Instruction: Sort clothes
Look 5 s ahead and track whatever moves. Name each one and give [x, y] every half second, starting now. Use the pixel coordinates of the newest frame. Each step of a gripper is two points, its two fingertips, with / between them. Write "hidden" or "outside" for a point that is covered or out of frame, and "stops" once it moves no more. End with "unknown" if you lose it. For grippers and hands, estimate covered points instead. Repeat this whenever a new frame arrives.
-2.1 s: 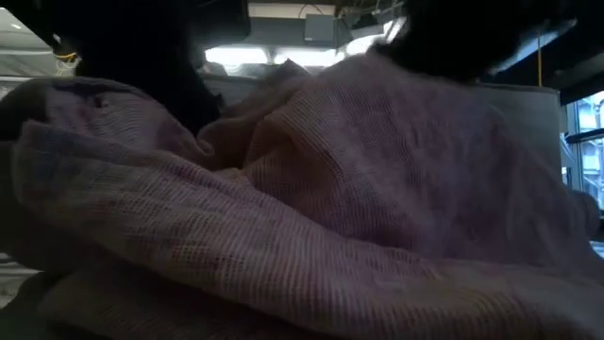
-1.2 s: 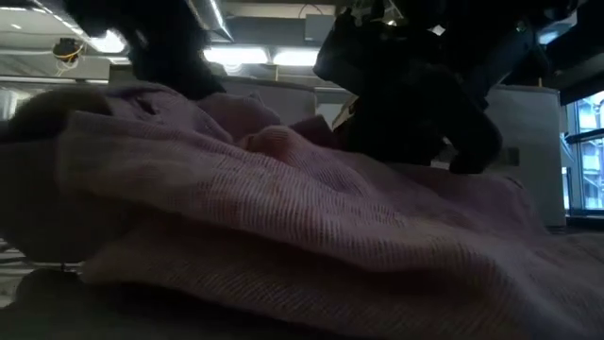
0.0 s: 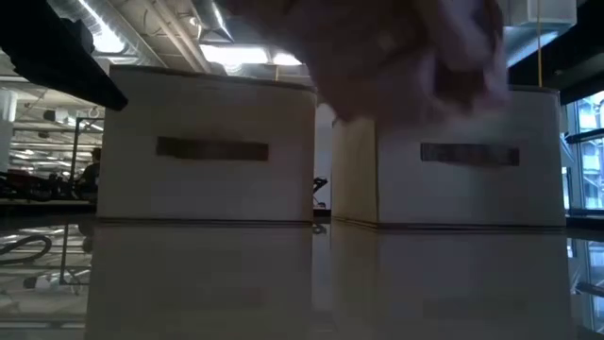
pink striped garment: [392, 38] [414, 9] [428, 56] hidden hidden hidden hidden hidden hidden hidden hidden
robot's left gripper: [127, 104]/[102, 80] [132, 100]/[114, 76] [132, 101]/[114, 76] [133, 101]/[115, 78] [134, 101]/[116, 78] [142, 102]/[124, 86] [161, 82]/[146, 69] [210, 41]/[206, 35] outside outside [166, 24]/[166, 23]
robot's right gripper: outside outside [387, 3]/[388, 2] [400, 104]/[401, 103] [416, 182]/[417, 181] [404, 154]/[413, 155] [405, 57]/[416, 69] outside outside outside [496, 10]/[495, 12]

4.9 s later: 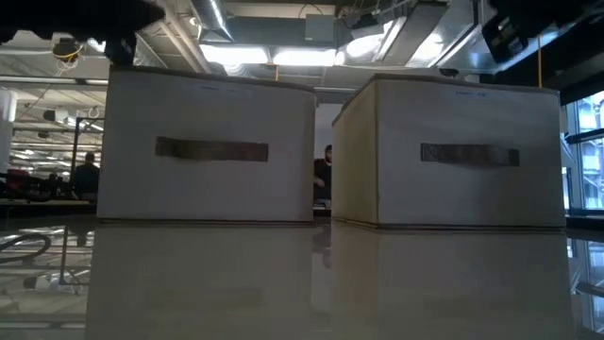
white fabric storage bin: [208, 145] [206, 145] [203, 146] [192, 150] [192, 150] [192, 150] [191, 150] [189, 151] stops
robot's left gripper: [163, 11]/[163, 11] outside [137, 53]/[137, 53] [158, 79]/[158, 79] [157, 80]/[157, 80] [148, 58]/[148, 58] [141, 60]/[141, 59] [135, 63]/[135, 63] stops
robot's right gripper: [496, 0]/[495, 2] [502, 24]/[501, 25] [501, 19]/[500, 20] [504, 22]/[502, 24] [498, 111]/[496, 112] [484, 103]/[483, 104] [487, 103]/[486, 104] [494, 91]/[493, 92] stops

